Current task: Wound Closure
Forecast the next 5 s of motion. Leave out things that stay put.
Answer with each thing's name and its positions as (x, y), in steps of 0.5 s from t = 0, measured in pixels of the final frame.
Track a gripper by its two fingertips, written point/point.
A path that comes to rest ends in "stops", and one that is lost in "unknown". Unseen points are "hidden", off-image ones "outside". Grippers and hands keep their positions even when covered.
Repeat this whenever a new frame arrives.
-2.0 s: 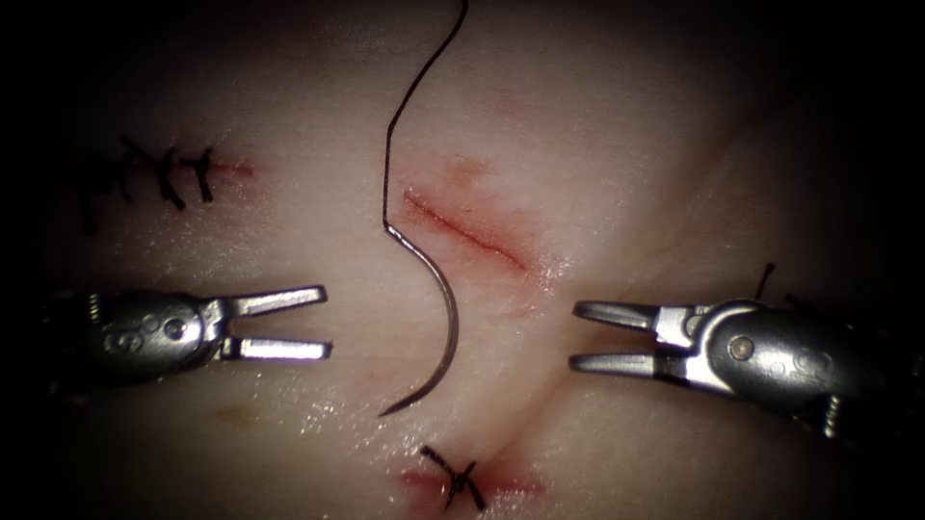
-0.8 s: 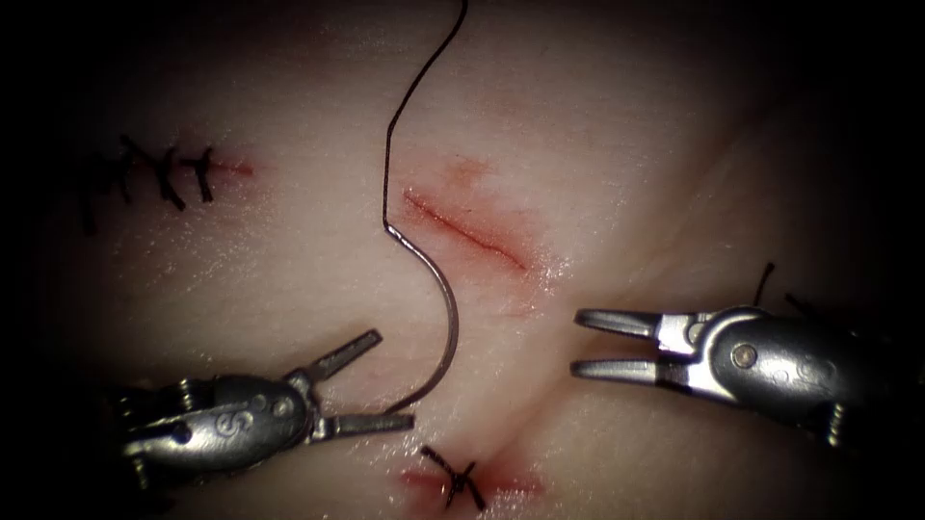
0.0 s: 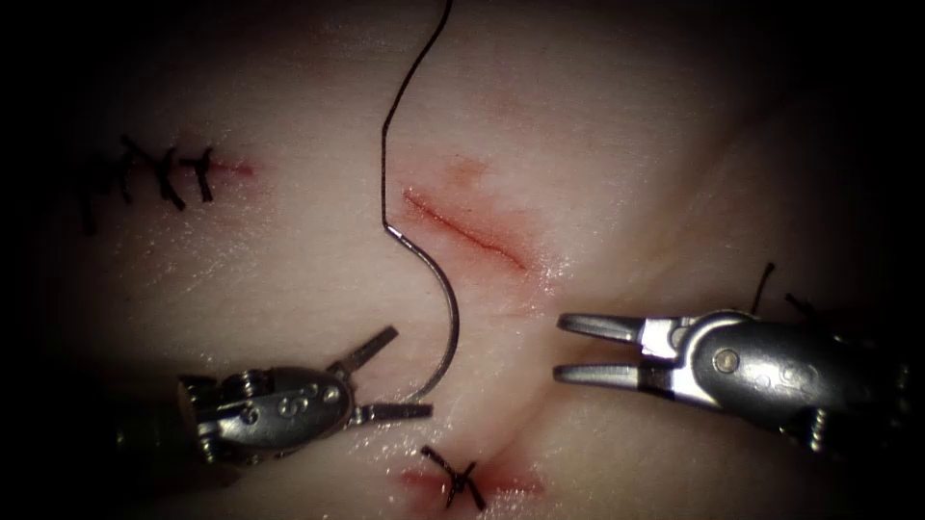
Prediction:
curved suture needle: (432, 319) (439, 310) (445, 300) (471, 277) (486, 257) (488, 256) (491, 257) (489, 263) (475, 280) (482, 306) (504, 325)
black suture thread: (399, 104) (420, 99) (441, 94) (460, 81) (487, 78) (499, 75) (506, 78) (513, 80) (517, 86) (580, 97) (620, 106)
left gripper: (395, 331)/(432, 412) (408, 348)/(431, 399) (421, 365)/(429, 387) (439, 351)/(449, 376) (445, 339)/(454, 363) (445, 328)/(455, 355) (447, 328)/(457, 354) (441, 320)/(458, 356) (402, 284)/(451, 375) (382, 282)/(454, 432) (431, 283)/(461, 411)
right gripper: (558, 322)/(554, 374) (551, 339)/(548, 374) (543, 355)/(542, 374) (503, 287)/(464, 389) (510, 243)/(455, 337) (535, 199)/(470, 283) (525, 175)/(452, 250) (504, 168)/(439, 229) (480, 186)/(453, 208) (480, 198)/(459, 224) (482, 210)/(469, 243)

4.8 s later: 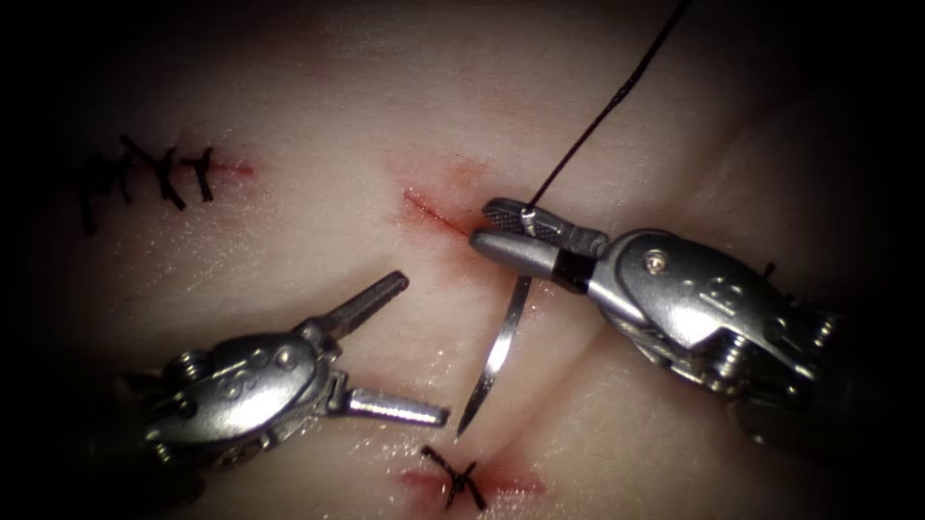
curved suture needle: (504, 321) (504, 333) (504, 349) (504, 357) (500, 366) (495, 376) (492, 383) (499, 336) (513, 245) (514, 181) (510, 152)
black suture thread: (616, 103) (627, 112) (630, 119) (630, 125) (642, 148) (657, 175) (665, 190) (670, 175) (643, 120) (605, 93) (597, 93)
left gripper: (403, 277)/(447, 417) (472, 292)/(482, 402) (505, 313)/(506, 387) (526, 344)/(529, 380) (528, 355)/(531, 378) (526, 359)/(527, 378) (522, 364)/(524, 381) (467, 310)/(482, 403) (399, 250)/(434, 363) (414, 239)/(439, 288) (443, 249)/(454, 268)
right gripper: (486, 208)/(471, 238) (476, 214)/(465, 249) (473, 224)/(463, 262) (470, 234)/(462, 270) (472, 234)/(458, 289) (474, 232)/(452, 311) (470, 252)/(453, 311) (488, 220)/(473, 255) (507, 136)/(489, 168) (499, 83)/(484, 116) (491, 65)/(479, 97)

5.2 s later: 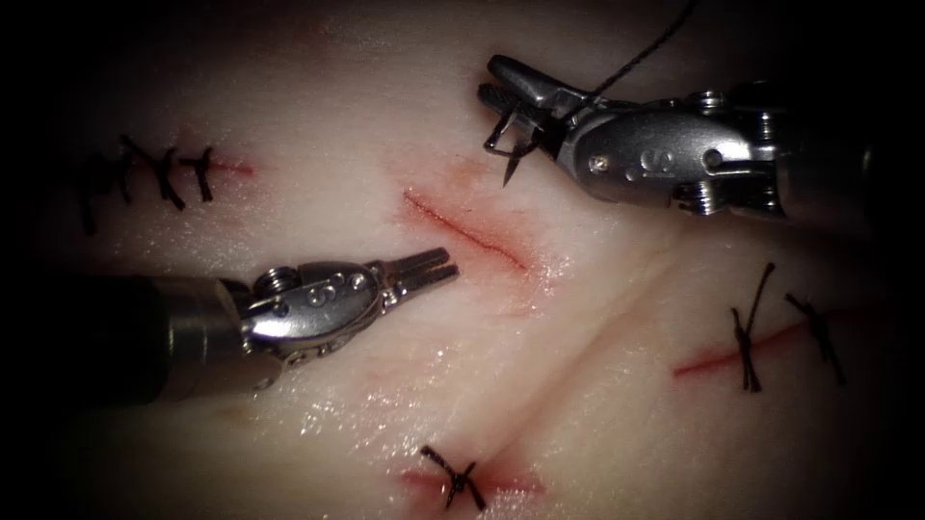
curved suture needle: (510, 144) (511, 137) (502, 143) (474, 177) (466, 195) (482, 201) (478, 228) (486, 229) (504, 213) (522, 200) (538, 189)
black suture thread: (600, 92) (608, 91) (608, 102) (585, 133) (554, 129) (614, 124) (622, 134) (661, 137) (715, 128) (726, 135) (704, 146)
left gripper: (447, 254)/(457, 272) (441, 264)/(451, 280) (434, 270)/(445, 288) (431, 274)/(441, 291) (449, 264)/(459, 279) (440, 281)/(446, 293) (439, 285)/(445, 296) stops
right gripper: (490, 61)/(480, 91) (493, 56)/(483, 85) (489, 66)/(479, 93) (466, 114)/(457, 138) (460, 140)/(449, 163) (472, 147)/(460, 170) (465, 181)/(452, 203) (473, 183)/(459, 206) (490, 165)/(476, 188) (505, 150)/(490, 174) (525, 131)/(509, 155)

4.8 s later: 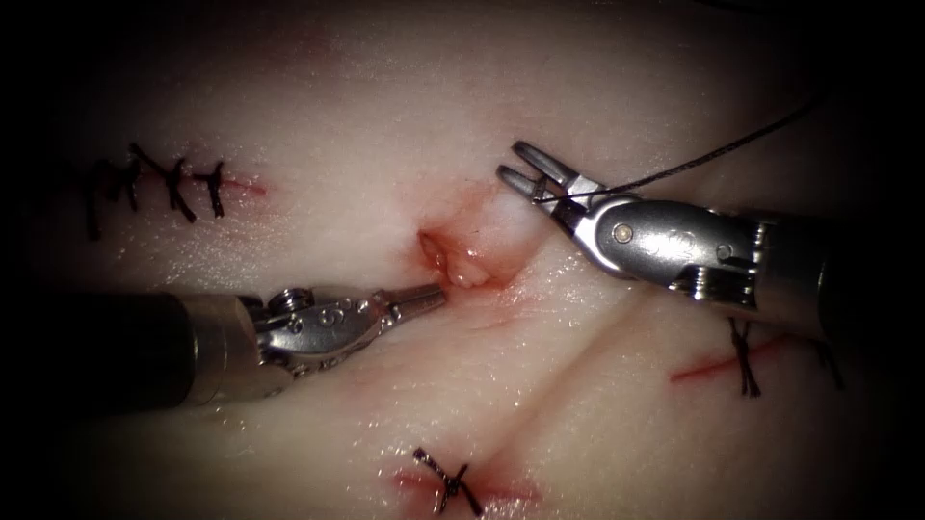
curved suture needle: (536, 195) (540, 179) (543, 163) (511, 188) (479, 212) (454, 244) (458, 241) (473, 224) (482, 211) (489, 200) (491, 197)
black suture thread: (708, 155) (697, 133) (687, 111) (646, 91) (605, 71) (590, 77) (608, 84) (630, 83) (639, 80) (647, 78) (609, 65)
left gripper: (439, 289)/(445, 300) (439, 290)/(445, 301) (438, 290)/(445, 302) (437, 292)/(443, 303) (435, 293)/(441, 305) (434, 294)/(440, 305) (424, 295)/(430, 307) (425, 285)/(429, 305) (437, 265)/(439, 299) (451, 249)/(450, 294) (469, 249)/(466, 283)
right gripper: (515, 144)/(499, 169) (541, 110)/(524, 134) (568, 77)/(549, 100) (527, 100)/(509, 121) (485, 124)/(469, 143) (452, 158)/(438, 177) (475, 158)/(454, 202) (516, 148)/(490, 209) (543, 149)/(518, 210) (564, 151)/(539, 212) (561, 157)/(535, 217)

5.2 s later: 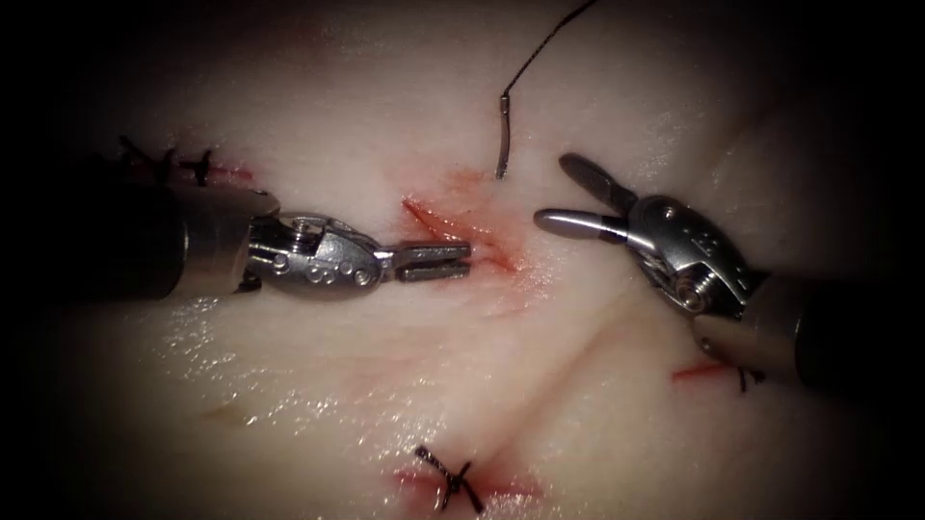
curved suture needle: (490, 194) (473, 263) (449, 306) (420, 324) (450, 250) (480, 183) (478, 204) (477, 225) (476, 243) (482, 251) (488, 254)
black suture thread: (541, 46) (578, 79) (563, 91) (501, 86) (517, 99) (535, 113) (534, 115) stops
left gripper: (471, 251)/(470, 270) (451, 309)/(448, 330) (422, 353)/(419, 377) (385, 384)/(382, 412) (422, 339)/(423, 369) (459, 298)/(464, 329) (469, 316)/(473, 345) (478, 333)/(482, 361) (486, 348)/(490, 376) (487, 356)/(491, 385) (492, 357)/(495, 386)
right gripper: (561, 157)/(535, 218) (549, 163)/(523, 224) (544, 179)/(517, 241) (545, 202)/(517, 268) (555, 199)/(528, 272) (560, 195)/(534, 272) (535, 194)/(505, 262) (510, 193)/(476, 252) (490, 194)/(454, 246) (489, 195)/(453, 247) (482, 196)/(443, 248)

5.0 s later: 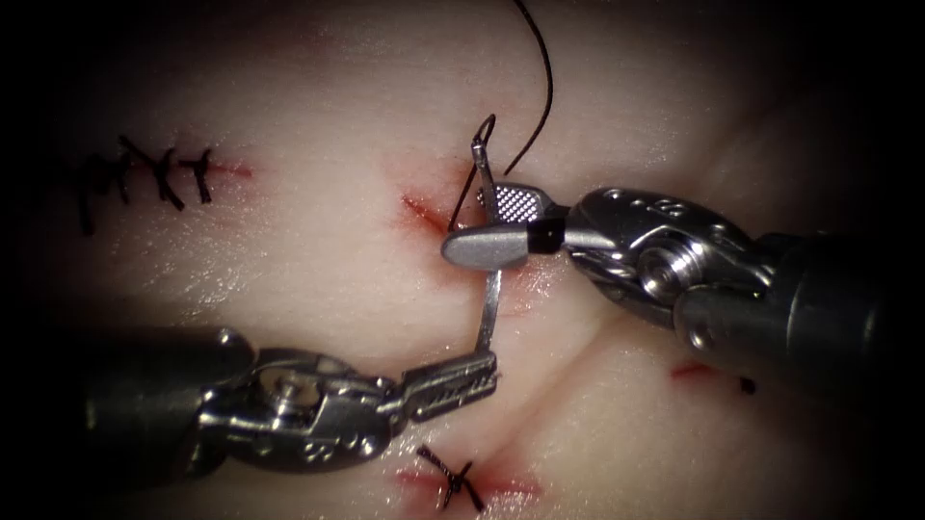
curved suture needle: (488, 254) (497, 275) (511, 278) (519, 280) (520, 290) (525, 292) (522, 285) (508, 227) (485, 216) (465, 211) (471, 205)
left gripper: (493, 357)/(496, 386) (468, 317)/(479, 411) (433, 295)/(441, 355) (433, 258)/(434, 274) (445, 217)/(445, 228) (455, 230)/(452, 238) (464, 235)/(458, 243) (460, 251)/(439, 267) (454, 252)/(429, 275) (449, 241)/(426, 273) (425, 207)/(418, 256)
right gripper: (481, 196)/(442, 248) (473, 202)/(454, 233) (485, 192)/(475, 216) (499, 185)/(487, 212) (504, 191)/(491, 217) (510, 189)/(496, 215) (516, 183)/(500, 207) (511, 130)/(492, 154) (480, 123)/(463, 148) (460, 132)/(443, 155) (462, 136)/(445, 159)

